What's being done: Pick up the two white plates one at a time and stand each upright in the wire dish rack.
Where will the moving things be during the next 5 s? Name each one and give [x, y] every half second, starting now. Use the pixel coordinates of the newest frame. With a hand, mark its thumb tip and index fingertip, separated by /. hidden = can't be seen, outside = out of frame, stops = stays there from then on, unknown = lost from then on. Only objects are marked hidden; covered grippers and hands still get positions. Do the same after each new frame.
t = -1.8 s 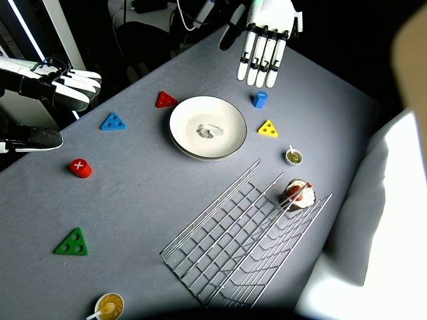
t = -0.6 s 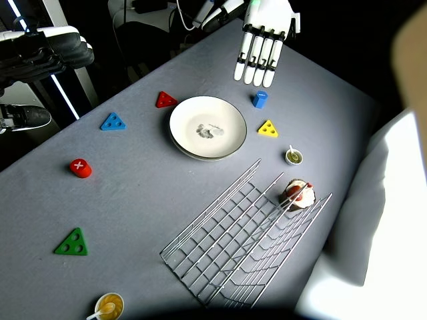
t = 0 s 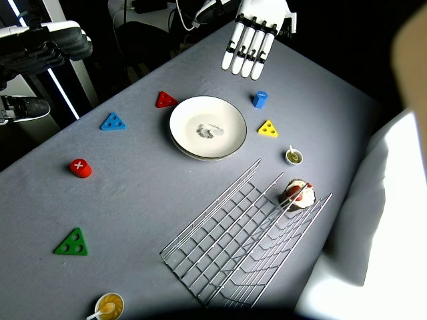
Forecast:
white plate with dark rim: [208, 127] [208, 127] [208, 127] [208, 127] [208, 127] [208, 127] [208, 127] [207, 129] [204, 135] [201, 139] [200, 140]
left robot hand: [48, 107]/[89, 39] [51, 107]/[90, 41] [57, 100]/[96, 37] [65, 99]/[106, 44] [76, 115]/[128, 92] [85, 132]/[139, 113] [93, 148]/[150, 134] [137, 143]/[192, 123] [137, 144]/[197, 121] [136, 156]/[199, 125] [151, 159]/[211, 129]
right robot hand: [198, 20]/[225, 67] [198, 16]/[218, 62] [189, 23]/[206, 73] [181, 32]/[197, 86] [183, 49]/[201, 99] [185, 55]/[202, 104] [187, 61]/[204, 109] [185, 65]/[202, 113] [174, 76]/[195, 123] [168, 82]/[190, 126] [165, 84]/[188, 126]

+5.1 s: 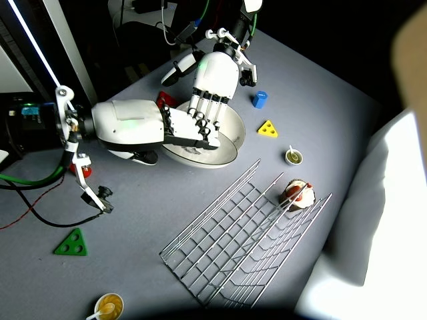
white plate with dark rim: [199, 140] [199, 140] [198, 139] [192, 135] [187, 131] [195, 119] [207, 114] [225, 120] [232, 138] [235, 160] [238, 181]
left robot hand: [155, 159]/[214, 130] [166, 163]/[212, 141] [172, 163]/[211, 141] [165, 147]/[199, 129] [161, 142]/[195, 125] [170, 115]/[207, 100] [182, 101]/[224, 87] [199, 106]/[249, 92] [208, 123]/[259, 113] [215, 143]/[266, 138] [222, 164]/[272, 163]
right robot hand: [164, 84]/[187, 125] [164, 84]/[187, 126] [164, 83]/[187, 125] [188, 77]/[217, 127] [207, 68]/[238, 113] [217, 66]/[248, 110] [223, 64]/[255, 108] [223, 64]/[255, 108] [222, 64]/[253, 108] [220, 63]/[251, 108] [219, 63]/[249, 108]

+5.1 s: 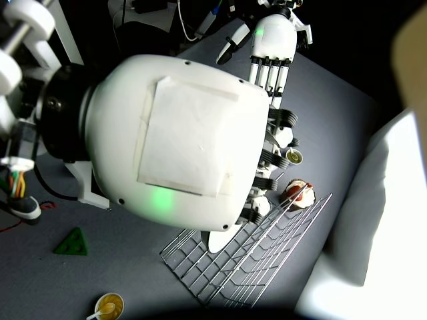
white plate with dark rim: [239, 185] [250, 200] [261, 215] [261, 216] [260, 221] [258, 225] [257, 226] stops
left robot hand: [223, 168]/[274, 168] [235, 182]/[280, 189] [247, 197]/[287, 210] [251, 198]/[288, 210] [251, 203]/[286, 213] [250, 204]/[285, 217] [254, 193]/[292, 220] [259, 182]/[302, 220] [251, 166]/[305, 186] [236, 145]/[306, 130] [189, 135]/[270, 83]
right robot hand: [219, 63]/[249, 108] [219, 63]/[247, 108] [219, 63]/[245, 107] [218, 62]/[243, 106] [216, 61]/[239, 106] [211, 57]/[231, 103] [206, 54]/[223, 101] [199, 52]/[212, 99] [197, 54]/[208, 100] [199, 58]/[210, 104] [199, 61]/[211, 107]

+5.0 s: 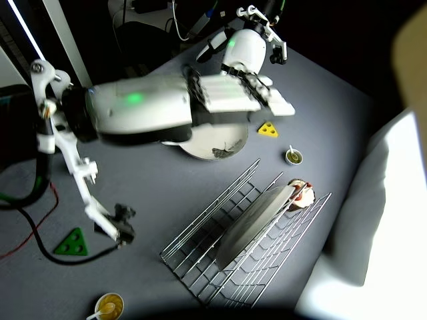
white plate with leaf pattern: [209, 129] [211, 121] [212, 118] [213, 118] [213, 118] [213, 117] [213, 120] [208, 119] [205, 120] [206, 118] [219, 111]
left robot hand: [189, 135]/[270, 83] [169, 141]/[236, 83] [162, 141]/[218, 82] [174, 145]/[226, 97] [187, 151]/[237, 112] [191, 136]/[236, 104] [195, 137]/[221, 122] [187, 134]/[209, 118] [182, 128]/[207, 113] [182, 117]/[212, 105] [197, 95]/[231, 92]
right robot hand: [199, 61]/[211, 107] [199, 63]/[210, 108] [199, 64]/[209, 108] [199, 64]/[209, 108] [199, 63]/[209, 108] [199, 63]/[211, 108] [201, 63]/[211, 108] [210, 66]/[230, 110] [217, 65]/[241, 109] [221, 63]/[248, 107] [221, 63]/[247, 107]

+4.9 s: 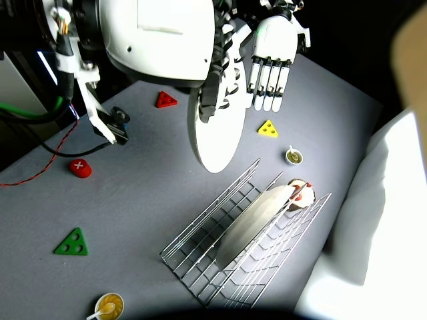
white plate with dark rim: [256, 227] [256, 227] [256, 227] [256, 227] [256, 227] [256, 227] [256, 227] [262, 233] [269, 238] [273, 242] [270, 244]
white plate with leaf pattern: [218, 109] [225, 122] [227, 151] [228, 181] [234, 191] [240, 199] [236, 203] [237, 211] [239, 220] [240, 226] [240, 226]
wire dish rack: [244, 237] [244, 237] [244, 237] [244, 237] [244, 237] [244, 237] [244, 237] [250, 242] [256, 247] [261, 251] [261, 251]
left robot hand: [195, 92]/[229, 90] [204, 107]/[242, 100] [212, 134]/[249, 131] [216, 163]/[250, 165] [222, 175]/[256, 178] [229, 182]/[263, 189] [225, 183]/[262, 193] [232, 166]/[279, 193] [239, 148]/[297, 192] [242, 134]/[313, 182] [232, 132]/[326, 133]
right robot hand: [221, 63]/[248, 107] [221, 63]/[246, 107] [223, 54]/[249, 100] [219, 50]/[246, 94] [215, 49]/[242, 93] [213, 49]/[241, 92] [209, 49]/[234, 93] [206, 48]/[229, 93] [203, 48]/[225, 93] [201, 47]/[221, 92] [200, 46]/[220, 91]

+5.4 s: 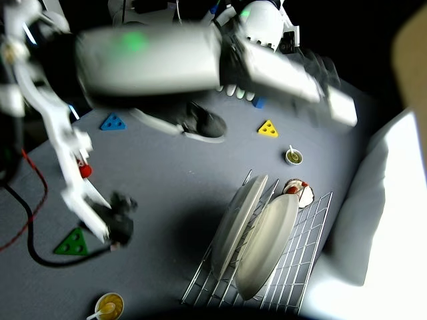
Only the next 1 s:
left robot hand: [223, 130]/[337, 93] [159, 77]/[257, 0] [117, 52]/[193, 0]

